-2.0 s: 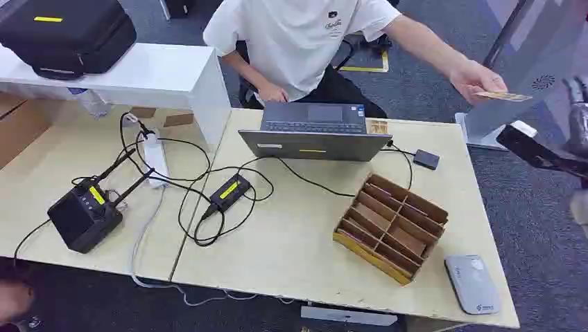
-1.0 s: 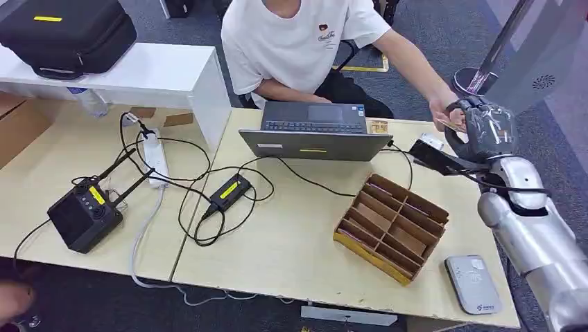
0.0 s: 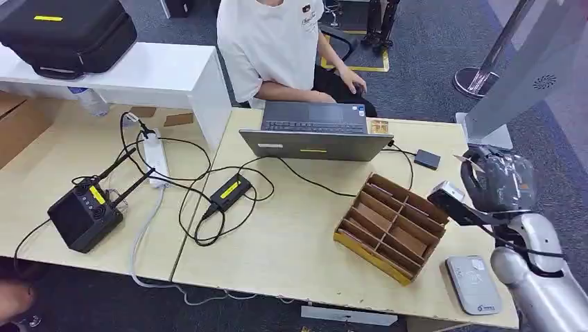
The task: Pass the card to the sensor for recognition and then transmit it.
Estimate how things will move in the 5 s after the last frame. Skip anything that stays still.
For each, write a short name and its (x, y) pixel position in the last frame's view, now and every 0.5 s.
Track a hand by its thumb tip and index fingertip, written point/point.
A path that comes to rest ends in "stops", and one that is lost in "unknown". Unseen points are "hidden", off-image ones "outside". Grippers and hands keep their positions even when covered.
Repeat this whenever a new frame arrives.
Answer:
yellow printed card: (469, 162) (505, 196) (494, 222) (482, 247) (484, 264) (487, 267) (487, 257) (497, 215) (497, 200) (455, 132) (416, 97)
five-fingered robot hand: (466, 165)/(469, 153) (503, 198)/(514, 190) (490, 224)/(498, 215) (478, 250)/(482, 240) (480, 267)/(482, 257) (483, 270)/(485, 260) (481, 261)/(485, 251) (491, 217)/(499, 208) (491, 202)/(499, 193) (451, 136)/(454, 124) (415, 102)/(414, 87)
human hand on the right: (354, 92)/(365, 90) (356, 105)/(375, 110) (353, 105)/(372, 112) (351, 105)/(370, 113) (351, 105)/(372, 115) (367, 102)/(383, 112) (409, 97)/(421, 102) (421, 116)/(435, 122) (429, 123)/(445, 129) (421, 112)/(442, 112) (400, 101)/(419, 101)

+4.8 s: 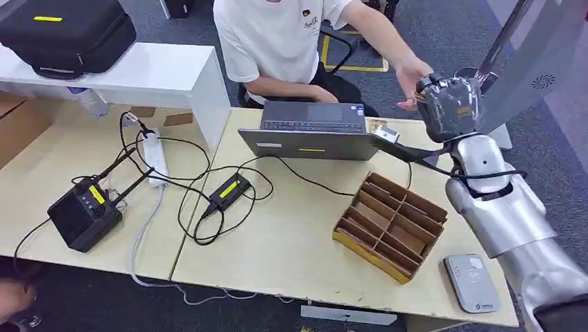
yellow printed card: (424, 98) (405, 96) (390, 100) (383, 114) (378, 126) stops
five-fingered robot hand: (422, 103)/(420, 87) (405, 102)/(405, 86) (396, 123)/(390, 64) (386, 160)/(390, 103) (379, 198)/(392, 144) (372, 242)/(390, 191) (357, 286)/(372, 234) (358, 288)/(370, 236) (359, 289)/(369, 238) (359, 274)/(367, 224) (356, 265)/(363, 216)
human hand on the left: (332, 94)/(339, 102) (331, 94)/(337, 102) (332, 94)/(338, 103) (332, 94)/(339, 102) (332, 94)/(339, 102) (331, 79)/(339, 90) (326, 45)/(339, 60) (311, 24)/(322, 33) (297, 4)/(306, 5) outside outside
human hand on the right: (402, 105)/(426, 103) (397, 95)/(409, 97) (389, 92)/(396, 96) (378, 97)/(388, 103) (366, 102)/(379, 108) (345, 83)/(360, 92) (322, 42)/(333, 60) (298, 37)/(301, 50) (274, 32)/(269, 40) (269, 28)/(262, 33) (268, 29)/(260, 34)

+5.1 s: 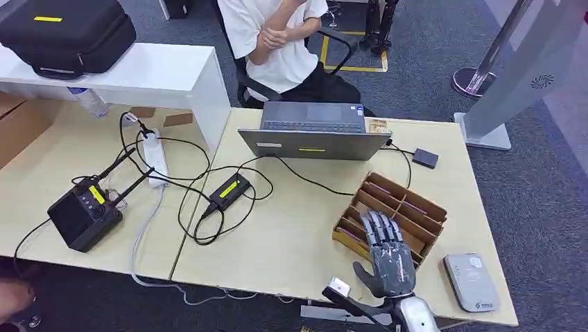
yellow printed card: (355, 240) (355, 240) (355, 240) (355, 240) (355, 240) (355, 240) (355, 239) (355, 235) (355, 234) (355, 233) (358, 229)
brown divided cardboard organizer: (390, 228) (390, 228) (390, 228) (390, 228) (390, 228) (390, 228) (390, 230) (390, 238) (391, 243) stops
five-fingered robot hand: (356, 264)/(362, 215) (353, 259)/(359, 208) (350, 257)/(356, 207) (349, 257)/(356, 207) (349, 258)/(356, 209) (349, 260)/(355, 210) (351, 251)/(353, 223) (353, 239)/(357, 229) (352, 238)/(356, 228) (353, 237)/(356, 227) (358, 230)/(362, 219)
human hand on the left: outside (302, 0)/(311, 0) (311, 0)/(319, 2) (308, 31)/(317, 38) (308, 32)/(317, 39) (308, 33)/(317, 41) (305, 29)/(313, 36) (301, 24)/(297, 19) (303, 19)/(297, 10) (304, 20)/(300, 12) (306, 21)/(303, 14)
human hand on the right: (267, 29)/(260, 35) (267, 33)/(260, 39) (268, 35)/(262, 40) (265, 63)/(263, 74) (261, 67)/(259, 78) (264, 71)/(261, 83) (271, 82)/(270, 93) (275, 89)/(275, 99) (279, 88)/(279, 98) stops

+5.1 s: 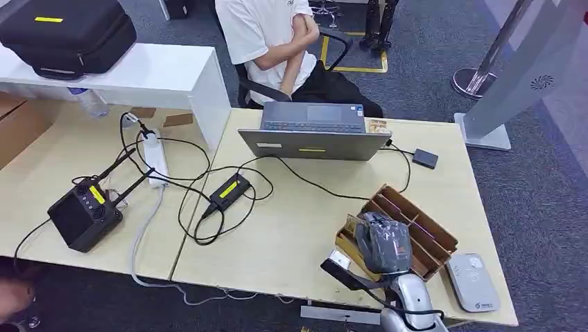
yellow printed card: (359, 227) (366, 206) (369, 198) (371, 185) (384, 107) (391, 53) (388, 50) (385, 59) (385, 77) hidden (383, 126)
five-fingered robot hand: (359, 227)/(364, 217) (368, 207)/(371, 197) (372, 198)/(374, 188) (375, 186)/(377, 176) (387, 107)/(391, 94) (394, 52)/(400, 38) (390, 49)/(394, 34) (386, 57)/(389, 34) (383, 74)/(383, 24) (393, 90)/(398, 21) (443, 96)/(450, 26)
human hand on the left: (306, 21)/(303, 15) (307, 23)/(305, 17) (315, 38)/(314, 35) (335, 76)/(330, 90) (359, 59)/(361, 92) (374, 50)/(383, 70) (375, 54)/(384, 65) (374, 63)/(380, 72) (374, 81)/(379, 90) (372, 96)/(375, 105) (348, 71)/(350, 76)

